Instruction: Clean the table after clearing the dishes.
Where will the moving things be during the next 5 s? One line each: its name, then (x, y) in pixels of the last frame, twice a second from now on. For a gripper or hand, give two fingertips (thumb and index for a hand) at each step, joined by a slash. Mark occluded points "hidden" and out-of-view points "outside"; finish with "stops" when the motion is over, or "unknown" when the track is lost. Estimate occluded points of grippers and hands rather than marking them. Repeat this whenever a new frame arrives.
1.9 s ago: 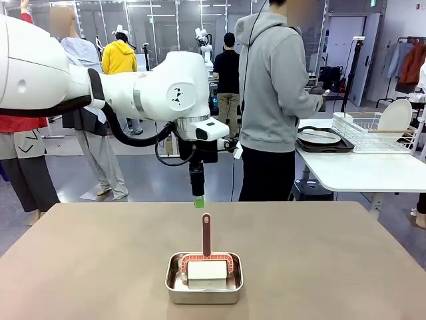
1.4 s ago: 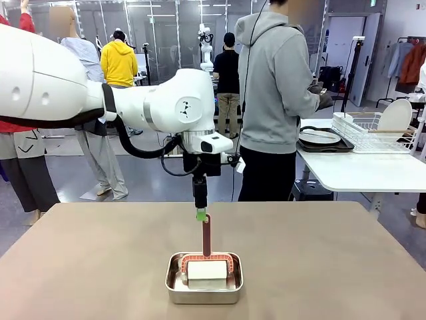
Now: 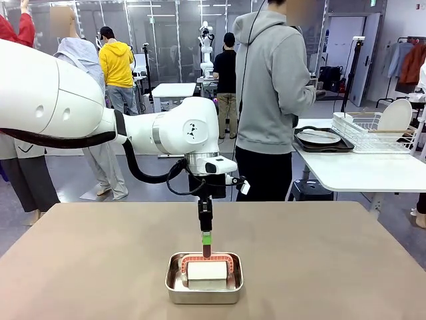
pink lint roller: (207, 257) (205, 246) (193, 233) (155, 225) (142, 231) (145, 231) (155, 235) (145, 242) (114, 245) (77, 244) (50, 233)
dark dish cloth: (318, 93) hidden hidden hidden hidden hidden (314, 108) hidden hidden (317, 99) hidden
metal fork: (313, 81) hidden hidden (345, 102) (343, 115) (343, 115) (346, 114) (348, 115) stops
human hand on the left: (311, 87)/(315, 89) outside outside (346, 91)/(349, 93) outside (311, 137)/(315, 138) outside outside outside outside outside
robot's left gripper: (207, 244)/(207, 239) (208, 244)/(208, 241) (200, 216)/(198, 213) (136, 204)/(131, 206) (131, 214)/(126, 217) (134, 213)/(129, 216) (147, 219)/(142, 222) (132, 231)/(128, 235) (114, 233)/(110, 237) (62, 234)/(58, 238) (34, 222)/(29, 225)

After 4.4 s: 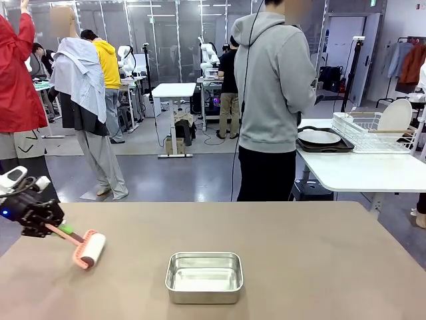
pink lint roller: (83, 245) (53, 237) (37, 217) (39, 210) (45, 206) (65, 197) (134, 189) (173, 206) (180, 217) (191, 234) (202, 251)
white plate: (319, 137) (319, 137) (319, 137) (318, 137) (317, 137) (316, 135) (315, 131) hidden hidden hidden (339, 82)
dark dish cloth: (317, 99) hidden hidden hidden hidden hidden hidden (319, 106) (317, 108) hidden hidden
metal knife: hidden hidden (347, 85) (346, 95) (345, 107) (343, 117) stops
human hand on the left: outside outside (343, 85)/(346, 88) (340, 101)/(343, 105) (336, 123)/(338, 127) (331, 138)/(333, 143) (326, 136)/(328, 141) outside outside outside (346, 86)/(350, 90)
robot's left gripper: (70, 234)/(66, 238) (40, 226)/(35, 229) (19, 198)/(14, 200) (22, 211)/(17, 214) (22, 209)/(16, 212) (49, 183)/(45, 183) (135, 171)/(134, 167) (175, 204)/(177, 198) (173, 199)/(174, 194) (204, 230)/(205, 224) (207, 240)/(207, 235)

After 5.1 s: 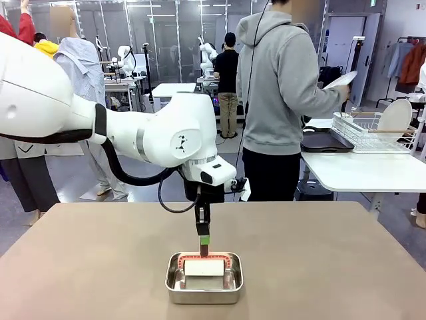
white plate: (339, 82) (385, 94) (387, 117) (382, 121) stops
human hand on the left: (346, 86)/(350, 90) (387, 82)/(391, 86) (395, 99)/(398, 105) (376, 115)/(378, 122) (327, 137)/(329, 143) (279, 158)/(281, 164) (261, 167)/(263, 171) (263, 167)/(266, 171) (265, 167)/(269, 170) (236, 171)/(238, 174) (187, 177)/(185, 182)
human hand on the right: outside outside outside outside outside (290, 124)/(293, 125) outside outside outside outside (235, 173)/(237, 178)
robot's left gripper: (206, 243)/(207, 238) (206, 249)/(207, 234) (207, 247)/(208, 230) (207, 244)/(207, 224) (207, 245)/(207, 225) (208, 244)/(207, 225) (183, 197)/(176, 196) (52, 186)/(51, 202) outside outside outside

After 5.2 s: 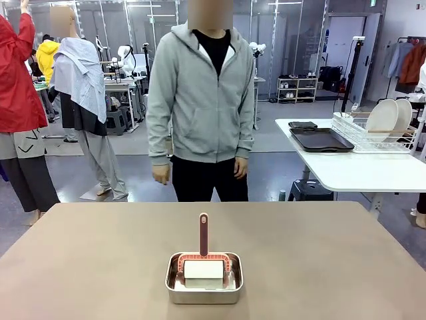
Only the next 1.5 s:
human hand on the left: (167, 180)/(164, 185) (166, 177)/(164, 182) (179, 184)/(177, 188) (191, 187)/(188, 192)
human hand on the right: (235, 173)/(237, 178) (235, 180)/(237, 185) (244, 187)/(246, 192) (252, 191)/(254, 196)

